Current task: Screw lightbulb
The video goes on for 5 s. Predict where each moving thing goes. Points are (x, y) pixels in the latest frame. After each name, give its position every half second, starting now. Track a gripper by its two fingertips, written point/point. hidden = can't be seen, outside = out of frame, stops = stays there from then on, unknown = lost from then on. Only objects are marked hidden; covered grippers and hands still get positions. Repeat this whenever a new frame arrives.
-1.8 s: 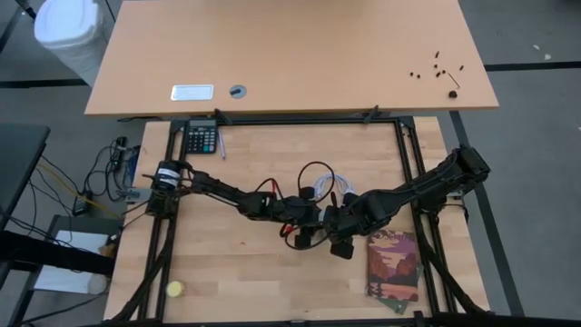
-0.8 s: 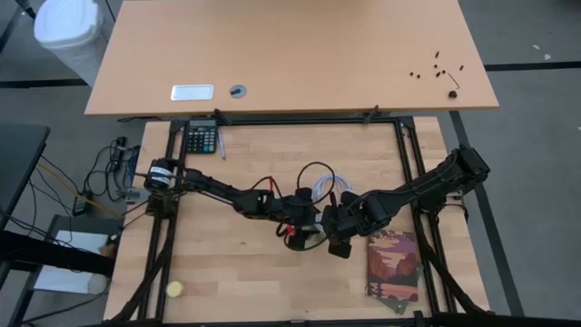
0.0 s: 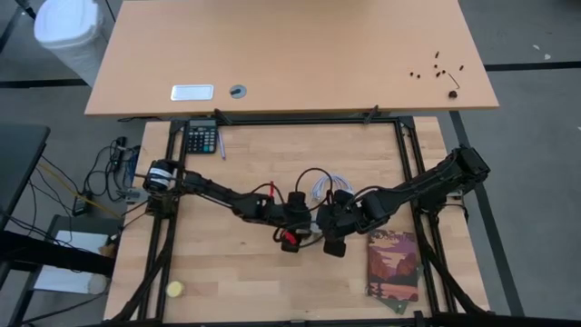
robot's left gripper: (312, 217)/(310, 234) (311, 220)/(310, 237) (308, 217)/(308, 235) (309, 218)/(309, 236) (309, 222)/(309, 240) (305, 213)/(306, 231) (302, 215)/(302, 228) (305, 215)/(305, 222) (306, 215)/(307, 221) (305, 216)/(306, 222) (301, 219)/(301, 225)

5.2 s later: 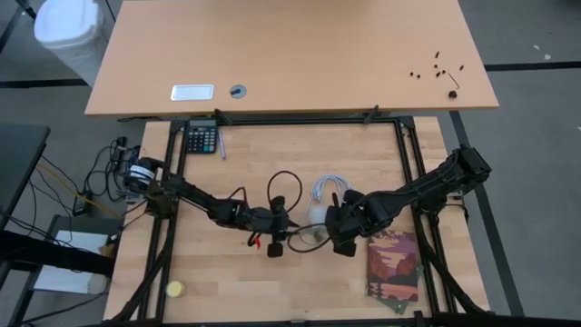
robot's right gripper: (337, 232)/(339, 219) (339, 222)/(338, 207) (338, 208)/(328, 192) (334, 214)/(322, 199) (330, 220)/(313, 203) (329, 225)/(310, 208) (325, 228)/(306, 212) (324, 228)/(306, 214) stops

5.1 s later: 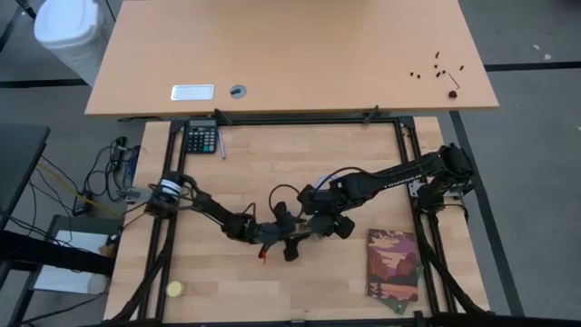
white light bulb: (314, 217) hidden hidden hidden hidden (334, 221) (335, 228) (335, 233) stops
round metal lamp base with socket: (314, 229) (315, 228) (316, 227) (321, 227) (329, 228) (333, 232) (328, 242) (321, 250) (315, 258) stops
coiled white power cord: (331, 192) (331, 192) (331, 192) (334, 191) (339, 190) (344, 192) (347, 199) (347, 206) (346, 213) stops
robot's left gripper: (307, 221)/(311, 235) (314, 220)/(318, 232) (315, 219)/(319, 229) (321, 218)/(325, 229) (332, 216)/(335, 227) (334, 222)/(337, 234) (333, 239)/(331, 250) (328, 241)/(325, 250) (320, 251)/(315, 258) (318, 255)/(312, 261) (319, 246)/(314, 252)
robot's right gripper: (321, 226)/(309, 215) (321, 228)/(309, 216) (319, 227)/(309, 213) (324, 220)/(316, 204) (339, 224)/(332, 207) (344, 232)/(337, 214) (346, 240)/(336, 223) (343, 242)/(333, 225) (335, 245)/(324, 230) stops

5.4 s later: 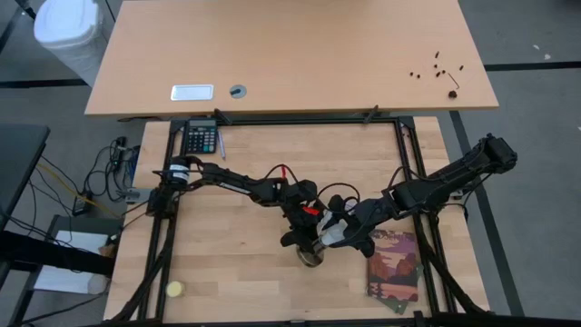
white light bulb: (332, 234) (333, 231) (334, 227) (335, 219) (337, 211) (336, 208) (335, 207) (331, 202) (319, 190) (299, 183) (275, 181)
round metal lamp base with socket: (311, 253) (313, 249) (317, 244) (324, 234) (329, 223) (330, 221) (330, 221) (329, 218) (327, 217) (324, 220) (322, 225)
coiled white power cord: (343, 216) (344, 216) (345, 216) (349, 214) (352, 211) (354, 209) stops
robot's left gripper: (319, 245)/(315, 252) (320, 241)/(316, 248) (323, 237)/(320, 245) (332, 222)/(331, 233) (334, 210)/(335, 221) (334, 209)/(336, 220) (334, 211)/(336, 222) (333, 209)/(335, 220) (329, 207)/(332, 218) (322, 213)/(326, 223) (322, 213)/(326, 230)
robot's right gripper: (333, 246)/(322, 231) (331, 244)/(323, 226) (332, 240)/(327, 223) (336, 230)/(333, 212) (336, 222)/(334, 205) (336, 217)/(335, 201) (332, 213)/(334, 197) (336, 219)/(335, 200) (336, 220)/(333, 202) (340, 214)/(340, 197) (339, 214)/(338, 197)

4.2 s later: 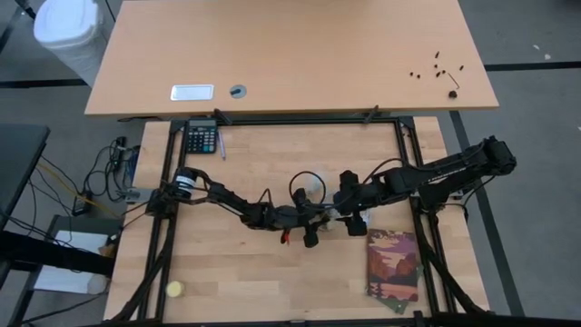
white light bulb: (313, 184) (289, 183) (265, 181) hidden hidden (309, 204) (311, 201) (311, 201) (312, 199) (317, 195) (319, 190)
robot's left gripper: (327, 209)/(330, 219) (322, 214)/(326, 226) (320, 209)/(324, 227) (292, 196)/(297, 214) (291, 194)/(295, 212) (288, 192)/(293, 209) (296, 193)/(300, 210) (301, 188)/(300, 205) (308, 187)/(305, 203) (313, 186)/(311, 200) (310, 187)/(310, 194)
robot's right gripper: (337, 220)/(334, 202) (338, 215)/(338, 197) (338, 213)/(338, 196) (336, 215)/(335, 198) (331, 212)/(330, 195) (320, 196)/(321, 181) (318, 202)/(318, 187) (322, 207)/(321, 192) (321, 208)/(319, 194) (323, 206)/(322, 192) (328, 199)/(327, 185)

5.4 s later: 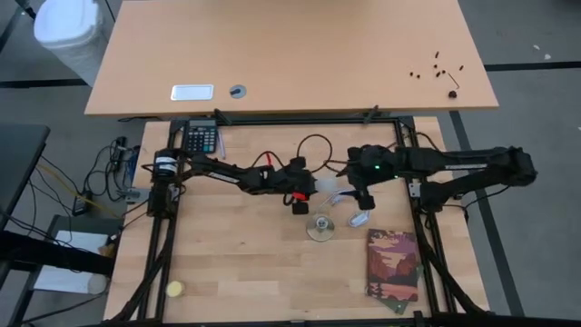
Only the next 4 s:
white light bulb: (323, 185) (325, 204) (326, 206) (327, 208) (328, 209) (334, 204) (337, 202) (330, 208) (322, 214)
robot's left gripper: (318, 182)/(318, 191) (322, 203)/(321, 211) (324, 206)/(323, 213) (324, 210)/(323, 217) (325, 209)/(323, 216) (326, 201)/(323, 212) (317, 194)/(316, 208) (306, 210)/(308, 224) (310, 219)/(313, 232)
robot's right gripper: (339, 194)/(336, 177) (345, 209)/(336, 192) (333, 216)/(322, 198) (325, 215)/(316, 199) (325, 217)/(317, 204) (329, 216)/(322, 202) (335, 212)/(329, 196) (331, 226)/(324, 209) (330, 229)/(319, 215)

